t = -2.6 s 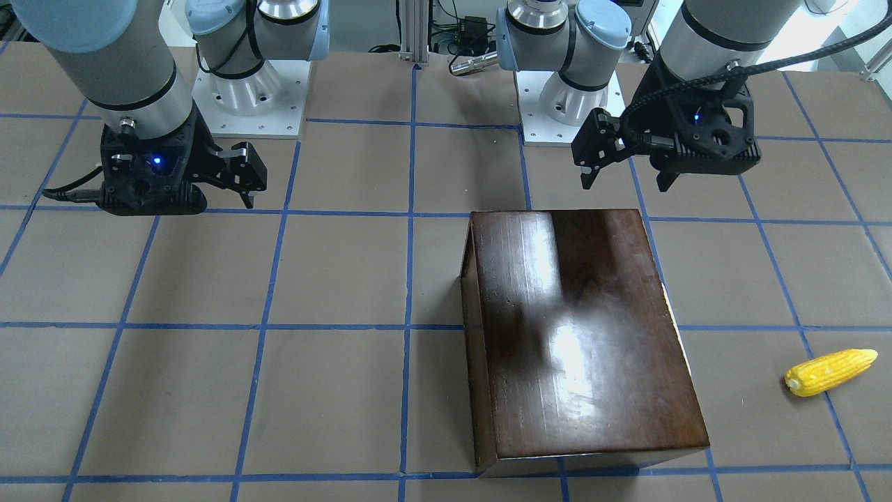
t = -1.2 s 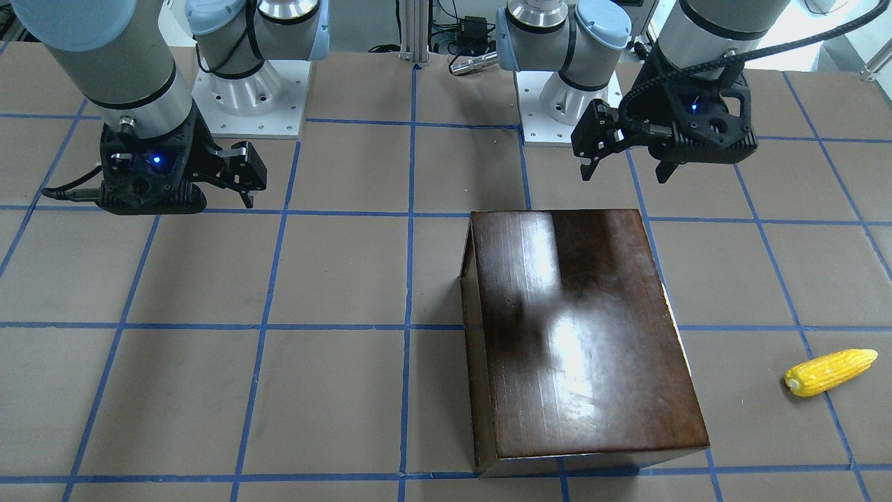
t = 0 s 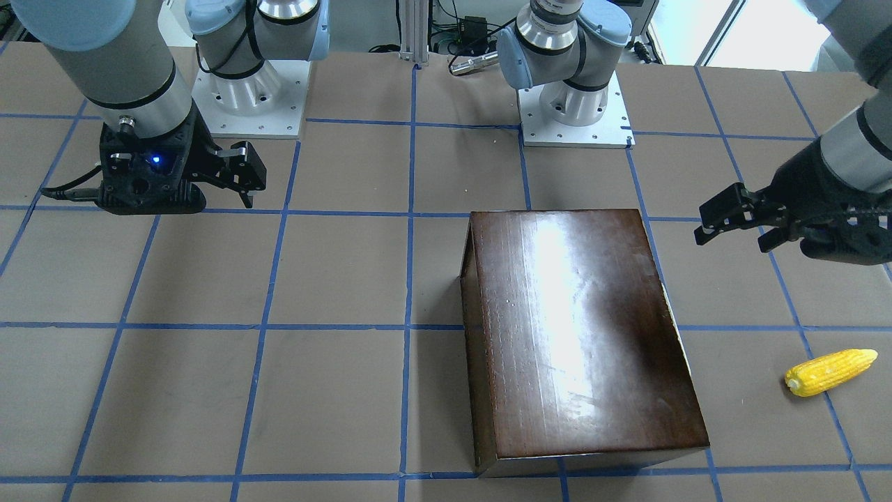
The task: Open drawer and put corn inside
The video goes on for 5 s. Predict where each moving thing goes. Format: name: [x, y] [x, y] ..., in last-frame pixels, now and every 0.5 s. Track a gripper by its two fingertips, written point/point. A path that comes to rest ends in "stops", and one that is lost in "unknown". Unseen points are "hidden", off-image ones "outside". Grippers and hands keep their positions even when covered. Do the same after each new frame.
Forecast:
robot's left gripper: [755, 248]/[697, 241] [746, 296]/[697, 288] [731, 317]/[686, 312] [717, 322]/[676, 321] [706, 327]/[667, 325] [699, 329]/[661, 328] [692, 330]/[654, 326] [696, 334]/[657, 329] [707, 336]/[668, 331] [724, 337]/[686, 334] [740, 335]/[704, 333]

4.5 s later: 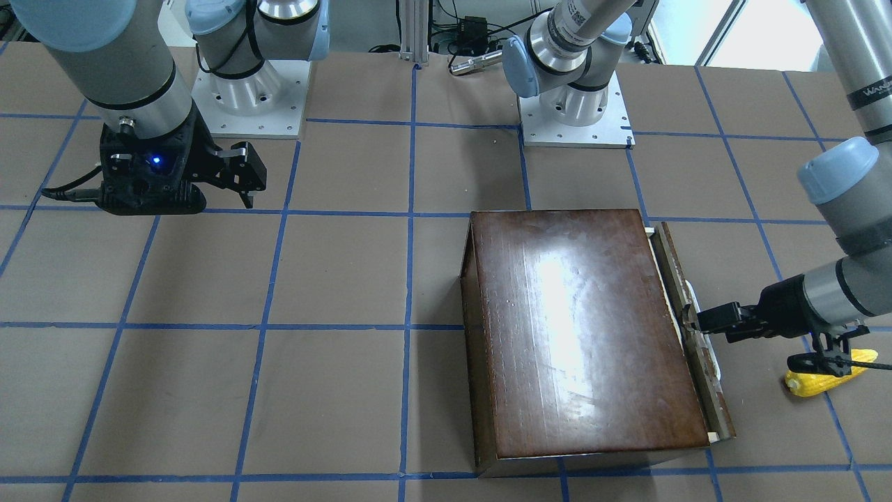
wooden drawer: [661, 333] [677, 333] [693, 333] [704, 333] stops
robot's left gripper: [723, 337]/[685, 333] [740, 335]/[704, 334] [754, 332]/[719, 332] [762, 331]/[728, 331] [778, 325]/[741, 324] [841, 320]/[789, 310] [859, 333]/[803, 311] [872, 348]/[820, 317] [859, 366]/[818, 324] [856, 385]/[820, 338] [852, 401]/[819, 353]

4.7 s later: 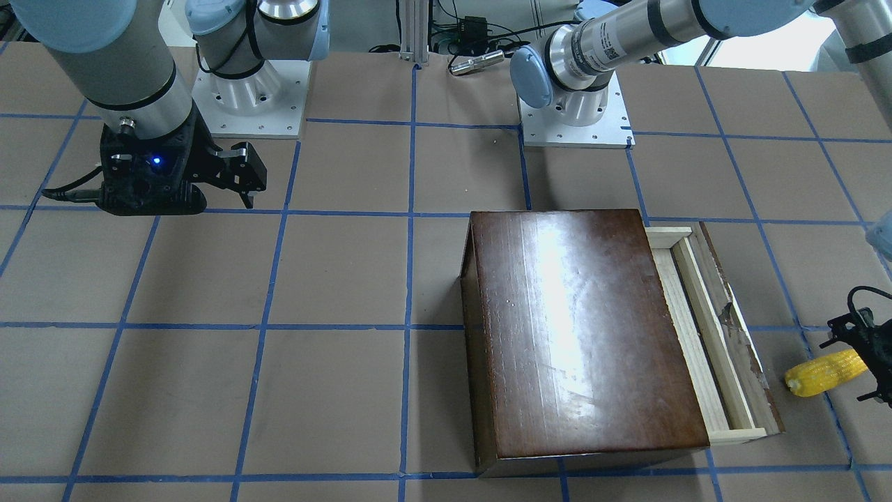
yellow corn cob: [831, 371] [831, 372] [832, 374] [833, 375] [835, 372] [833, 359] [832, 346] [821, 332] [777, 316] [745, 316] [713, 315]
robot's left gripper: [857, 395]/[823, 348] [845, 401]/[813, 354] [837, 400]/[807, 355] [825, 389]/[811, 368] [832, 386]/[822, 371] [861, 372]/[850, 357] [865, 364]/[848, 350] [819, 346]/[800, 338] [774, 334]/[757, 332] [730, 329]/[714, 329] [716, 332]/[698, 333]

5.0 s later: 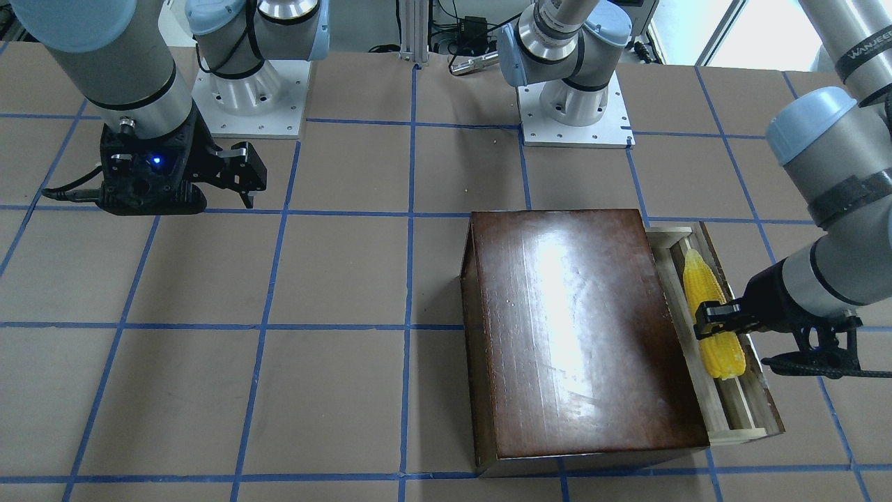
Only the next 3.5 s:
yellow corn cob: [712, 315] [704, 328] [698, 336] stops
robot's left gripper: [716, 332]/[698, 333] [747, 324]/[692, 325] [748, 288]/[685, 288] [677, 239]/[607, 235] [654, 201]/[583, 195] stops

